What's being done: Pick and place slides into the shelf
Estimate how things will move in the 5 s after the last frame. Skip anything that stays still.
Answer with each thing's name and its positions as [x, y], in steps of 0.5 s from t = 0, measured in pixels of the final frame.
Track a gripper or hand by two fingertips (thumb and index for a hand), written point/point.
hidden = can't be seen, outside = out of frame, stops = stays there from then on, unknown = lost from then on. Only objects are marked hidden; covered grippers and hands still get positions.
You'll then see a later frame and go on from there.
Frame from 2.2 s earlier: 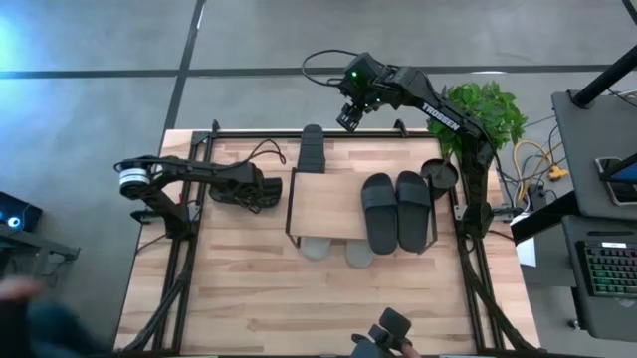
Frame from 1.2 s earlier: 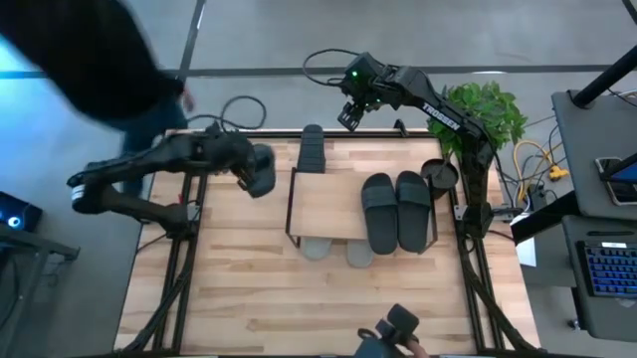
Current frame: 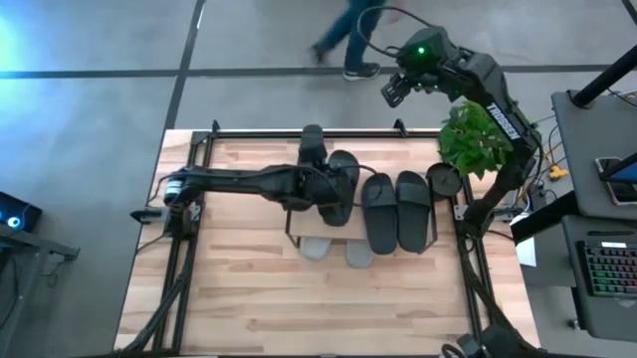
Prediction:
black slide sandal: [339, 188] [342, 196] [343, 202] [342, 201] [345, 198] [345, 199] [347, 201] stops
robot's left gripper: [331, 168]/[331, 168] [334, 184]/[334, 184] [338, 187]/[338, 187] [323, 172]/[324, 175] [333, 184]/[334, 187] [314, 149]/[316, 152] [324, 170]/[326, 172] [326, 172]/[327, 174] [294, 118]/[296, 120] [285, 136]/[293, 138] [291, 137]/[299, 136]

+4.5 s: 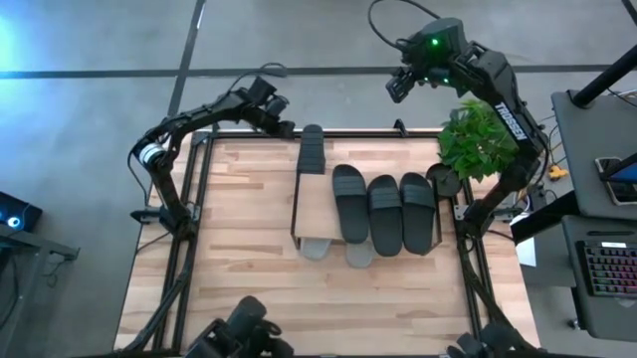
black slide sandal: [312, 155] [312, 155] [312, 155] [309, 148] [306, 136] [303, 128] [302, 123] [310, 152] [319, 180] [322, 186] [321, 194]
hand on the left: outside outside [278, 351]/[256, 338] [274, 349]/[252, 337] [268, 346]/[246, 336] [264, 344]/[242, 335] outside outside outside outside outside
robot's left gripper: [285, 136]/[293, 138] [291, 137]/[299, 136] [298, 140]/[304, 140] [306, 142]/[310, 142] [309, 136]/[310, 137] [295, 100]/[296, 101] [306, 110]/[306, 113] [316, 159]/[316, 162] [323, 187]/[323, 190] [323, 194]/[323, 199] [322, 206]/[322, 210]

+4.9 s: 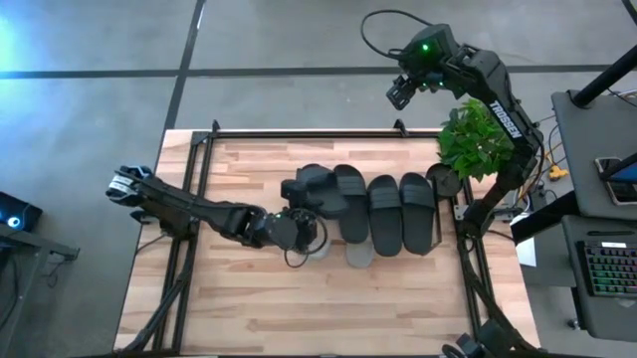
black slide sandal: [350, 204] [344, 204] [332, 204] [328, 201] [324, 203] stops
black slide sandal: [322, 192] [315, 204] [302, 213] [299, 212] [296, 213] [294, 213] [291, 215] [291, 216] [291, 216] [291, 216] [287, 204]
black slide sandal: [385, 215] [379, 215] [367, 214] [362, 212] [359, 212] stops
black slide sandal: [417, 213] [411, 212] [399, 211] [394, 209] [391, 209] stops
wooden shelf with black frame: [365, 210] [359, 210] [347, 209] [343, 208] [339, 208] stops
robot's left gripper: [322, 202]/[322, 206] [312, 217]/[312, 223] [300, 231]/[304, 246] [300, 228]/[304, 245] [295, 229]/[299, 245] [291, 230]/[294, 246] [291, 228]/[297, 246] [287, 231]/[293, 254] [301, 261]/[303, 272] [311, 263]/[311, 263] [288, 244]/[288, 245]

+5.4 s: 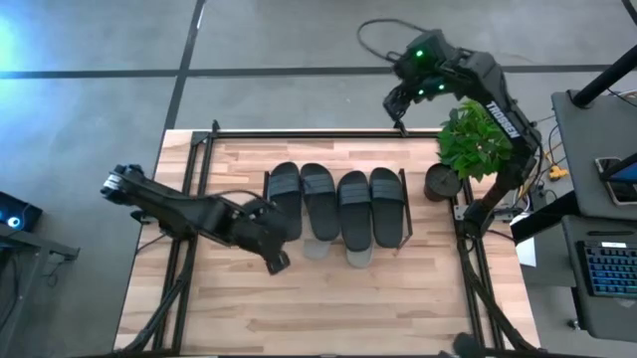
robot's left gripper: [288, 236]/[289, 237] [262, 209]/[262, 210] [261, 211]/[261, 212] [260, 206]/[260, 207] [264, 205]/[264, 206] [271, 215]/[272, 216] [280, 229]/[280, 229] [278, 228]/[278, 228] [278, 227]/[278, 227] [285, 220]/[285, 220] [286, 219]/[287, 220]
robot's right gripper: [386, 98]/[395, 90] [349, 133]/[352, 125] [356, 123]/[356, 122] [375, 124]/[375, 123] [372, 171]/[372, 170] [335, 191]/[335, 190] [332, 163]/[332, 163] [329, 176]/[329, 175] [334, 176]/[335, 175] [347, 151]/[347, 150] [368, 195]/[368, 194]

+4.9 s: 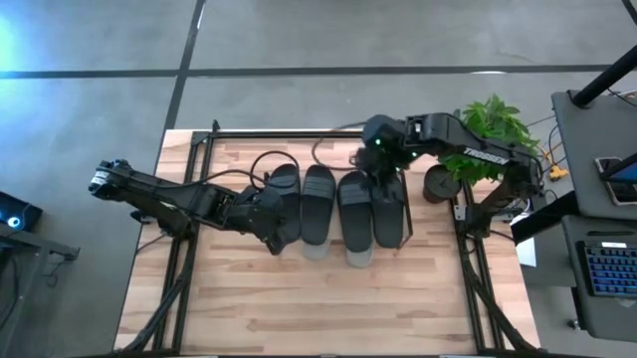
robot's left gripper: [287, 218]/[287, 219] [286, 219]/[287, 220] [286, 217]/[287, 218] [286, 221]/[286, 221] [285, 223]/[286, 224] [285, 223]/[285, 224] [284, 223]/[285, 224] [285, 223]/[285, 224] [285, 223]/[285, 224] [285, 223]/[285, 224] [281, 236]/[281, 237]
robot's right gripper: [358, 181]/[358, 180] [376, 228]/[376, 227] [362, 246]/[362, 245] [359, 249]/[359, 248] [363, 262]/[363, 261] [368, 276]/[368, 275] [357, 251]/[357, 250] [371, 256]/[371, 255] [391, 252]/[391, 251] [384, 248]/[384, 247] [386, 276]/[386, 274]

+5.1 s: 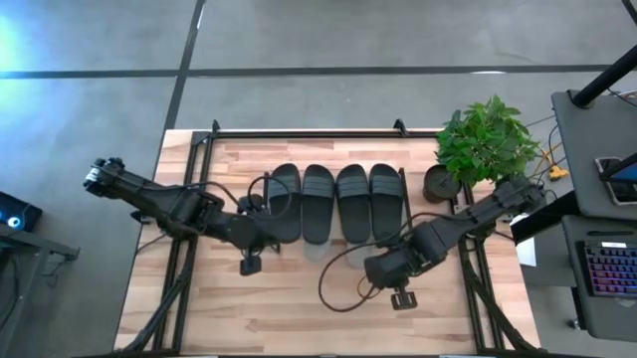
robot's left gripper: [278, 239]/[278, 240] [268, 245]/[268, 246] [262, 249]/[262, 250] [249, 250]/[249, 251] [272, 269]/[272, 270] [294, 269]/[294, 270] [299, 265]/[299, 265] [299, 271]/[299, 271] [300, 257]/[300, 257] [304, 248]/[304, 248] [315, 252]/[315, 252]
robot's right gripper: [384, 280]/[384, 279] [365, 291]/[365, 290] [358, 279]/[358, 278] [350, 258]/[350, 257] [344, 268]/[344, 267] [345, 263]/[345, 262] [351, 280]/[351, 279] [362, 279]/[362, 277] [377, 283]/[377, 282] [379, 287]/[379, 286] [381, 286]/[381, 285]

